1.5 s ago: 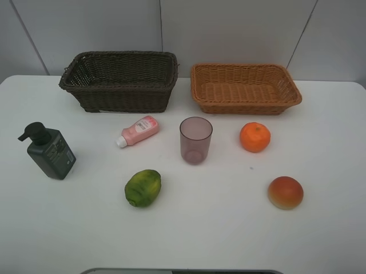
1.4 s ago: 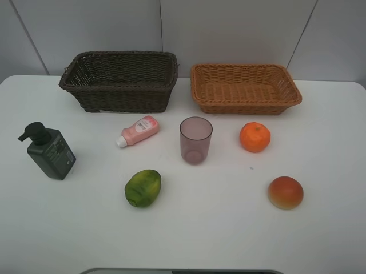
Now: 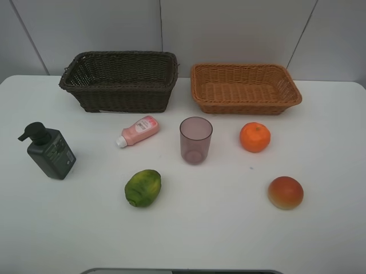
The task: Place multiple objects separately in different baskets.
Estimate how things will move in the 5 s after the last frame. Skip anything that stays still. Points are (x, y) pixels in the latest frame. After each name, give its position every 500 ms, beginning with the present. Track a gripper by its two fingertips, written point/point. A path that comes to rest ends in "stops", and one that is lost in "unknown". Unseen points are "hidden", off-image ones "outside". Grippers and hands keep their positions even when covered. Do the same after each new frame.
right gripper: outside outside outside outside outside outside (316, 59)/(360, 82) (280, 81)/(323, 95) (251, 100)/(294, 104) (247, 111)/(289, 114) (247, 122)/(289, 125)

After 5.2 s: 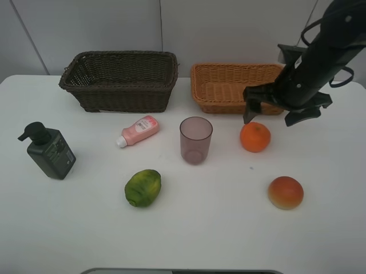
orange: (255, 137) (255, 137) (255, 137) (255, 137) (255, 137) (254, 137) (254, 137) (256, 133) (262, 108) (265, 74) (258, 76)
right gripper: (245, 123)/(287, 126) (241, 124)/(282, 127) (238, 126)/(277, 129) (236, 136)/(274, 138) (233, 144)/(270, 146) (236, 144)/(267, 146) (236, 144)/(267, 146) (238, 140)/(269, 142) (243, 116)/(276, 117) (246, 81)/(279, 81) (243, 82)/(271, 82)

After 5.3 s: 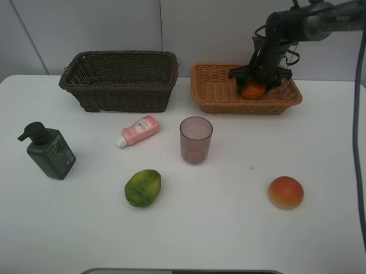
right gripper: (239, 93)/(265, 92) (235, 89)/(267, 89) (242, 79)/(279, 80) (257, 125)/(300, 125) (271, 175)/(318, 175) (266, 177)/(312, 180) (264, 196)/(309, 197) (262, 193)/(307, 195) (260, 191)/(305, 192) (262, 194)/(304, 195) (267, 196)/(303, 195)

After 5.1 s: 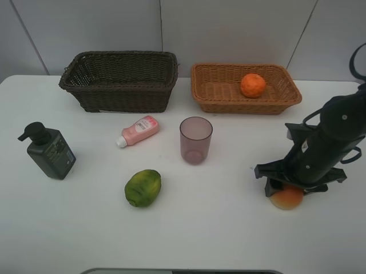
red-yellow peach: (286, 194) (285, 182) (281, 134) (269, 100) (253, 72) (235, 70) (228, 84) (223, 89) stops
right gripper: (268, 196)/(303, 195) (267, 184)/(303, 183) (262, 138)/(299, 136) (252, 104)/(286, 101) (238, 74)/(269, 70) (221, 71)/(249, 69) (216, 82)/(244, 81) (212, 80)/(246, 80) (230, 77)/(271, 77) (267, 100)/(317, 102) (314, 122)/(365, 124)

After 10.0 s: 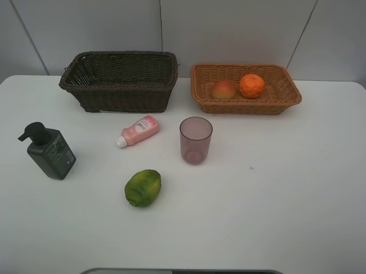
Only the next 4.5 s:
left gripper: outside outside outside outside (9, 102)/(0, 98) (15, 83)/(0, 79) (28, 94)/(0, 90) (45, 113)/(0, 108) (55, 127)/(9, 122) (62, 138)/(19, 133)

